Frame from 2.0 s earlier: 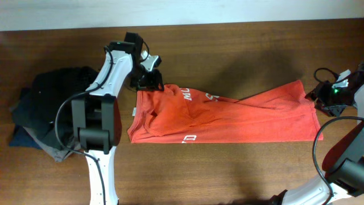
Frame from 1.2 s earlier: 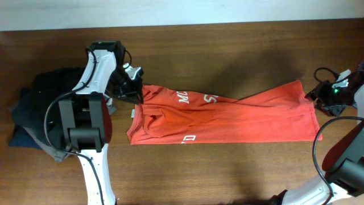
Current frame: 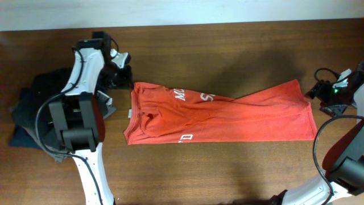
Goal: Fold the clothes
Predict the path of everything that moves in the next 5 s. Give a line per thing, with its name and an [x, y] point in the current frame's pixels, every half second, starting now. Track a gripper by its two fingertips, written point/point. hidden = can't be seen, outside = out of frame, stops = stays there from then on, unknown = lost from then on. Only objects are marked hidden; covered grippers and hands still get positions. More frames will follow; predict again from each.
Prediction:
robot's left gripper: [130, 87]/[134, 86] [134, 87]/[140, 86] [139, 88]/[145, 86] [142, 86]/[147, 83] [142, 86]/[147, 83] [142, 86]/[147, 83] [141, 84]/[147, 82] [141, 84]/[147, 82] [130, 52]/[138, 52] [123, 45]/[133, 47] [123, 45]/[133, 47]
robot's right gripper: [305, 94]/[321, 108] [306, 90]/[321, 101] [288, 74]/[303, 80] [290, 80]/[292, 81] [303, 84]/[304, 84] [305, 79]/[313, 84] [302, 103]/[312, 111] [306, 104]/[316, 113] [305, 107]/[313, 114] [304, 110]/[309, 116] [310, 112]/[311, 113]

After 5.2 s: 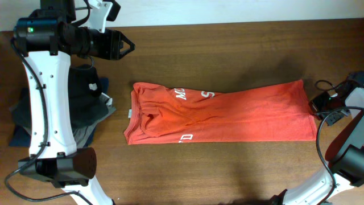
red T-shirt with white lettering: [222, 114] [222, 114] [222, 114] [222, 114] [222, 114] [222, 115] [223, 116] [223, 116] [223, 116] [223, 116] [231, 114]
robot's left gripper: [123, 45]/[133, 47] [121, 45]/[131, 47] [121, 45]/[131, 47] [121, 45]/[131, 47] [121, 45]/[131, 47] [121, 45]/[131, 47] [120, 43]/[132, 45] [119, 41]/[133, 43] [117, 40]/[133, 43] stops
robot's right gripper: [310, 112]/[310, 112] [310, 105]/[315, 110] [307, 107]/[311, 114] [307, 107]/[311, 113] [308, 107]/[310, 110] [312, 110]/[312, 110] [322, 111]/[323, 112] [319, 93]/[337, 111] [307, 100]/[327, 110] [303, 110]/[317, 117] [303, 118]/[304, 118]

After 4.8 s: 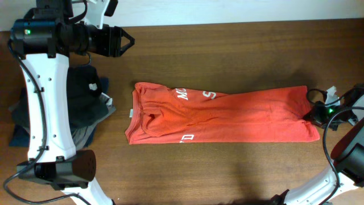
red T-shirt with white lettering: [223, 116] [246, 112] [262, 110] [250, 112] [241, 113] stops
robot's left gripper: [117, 38]/[132, 41] [117, 38]/[132, 41] [100, 29]/[119, 34] stops
robot's right gripper: [303, 118]/[306, 119] [317, 104]/[317, 105] [349, 81]/[350, 81] [288, 85]/[288, 85] [247, 105]/[255, 104] [273, 101]/[276, 101] [264, 117]/[268, 118] [255, 116]/[256, 117] [249, 83]/[249, 84] [238, 81]/[245, 87] [229, 114]/[242, 114]

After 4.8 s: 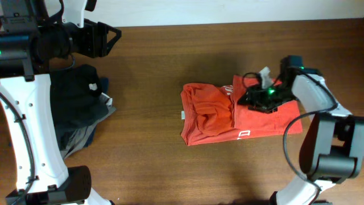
robot's left gripper: [99, 28]/[118, 33] [99, 28]/[118, 33] [99, 28]/[118, 33] [99, 28]/[118, 33] [99, 27]/[118, 33] [99, 31]/[118, 36] [70, 39]/[109, 53] [71, 40]/[109, 52] [71, 40]/[109, 52] [75, 55]/[112, 66] [121, 90]/[146, 94]
robot's right gripper: [237, 104]/[247, 108] [229, 116]/[242, 114] [233, 118]/[241, 118] [244, 129]/[244, 129] [241, 131]/[245, 131] [229, 99]/[244, 99] [262, 80]/[297, 75] [261, 79]/[296, 75] [248, 76]/[278, 73] [234, 81]/[260, 80] [257, 70]/[287, 71]

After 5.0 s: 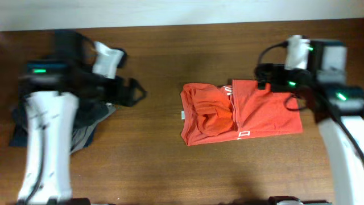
red T-shirt with white lettering: [241, 111] [241, 111] [241, 111] [218, 110] [195, 108] [190, 109] [196, 112] stops
robot's left gripper: [121, 90]/[146, 94] [170, 111]/[191, 111] [188, 115]/[206, 111] [201, 122]/[201, 122] [158, 99]/[159, 99] [191, 100]/[192, 100] [212, 127]/[227, 134] [172, 88]/[196, 94] [138, 79]/[160, 80] [121, 71]/[146, 70] [120, 71]/[145, 70]
robot's right gripper: [257, 70]/[287, 71] [275, 77]/[305, 84] [274, 77]/[304, 86] [275, 77]/[304, 86] [275, 78]/[305, 86] [275, 78]/[305, 86] [275, 78]/[305, 87] [264, 84]/[291, 93] [222, 96]/[246, 97] [195, 95]/[210, 92] [197, 98]/[205, 97]

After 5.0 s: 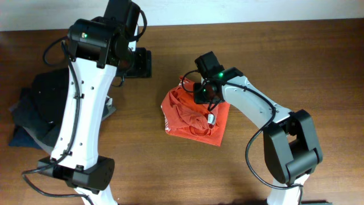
red T-shirt with white lettering: [196, 112] [197, 112] [204, 109] [205, 109] [204, 110] [206, 112] [208, 115] [208, 115] [208, 115] [222, 114] [223, 115]
robot's left gripper: [120, 71]/[145, 70] [120, 71]/[146, 70] [124, 72]/[151, 72] [126, 71]/[154, 73] [126, 71]/[154, 73] [126, 71]/[155, 73] [125, 71]/[155, 73] [125, 71]/[156, 73] [125, 71]/[156, 73] [124, 70]/[157, 73] [149, 75]/[177, 76]
robot's right gripper: [197, 98]/[205, 97] [216, 99]/[216, 99] [239, 89]/[243, 90] [216, 101]/[226, 100] [200, 121]/[207, 118] [223, 136]/[225, 135] [227, 130]/[241, 128] [210, 113]/[219, 113] [201, 117]/[202, 117] [229, 110]/[230, 110] [239, 107]/[249, 109]

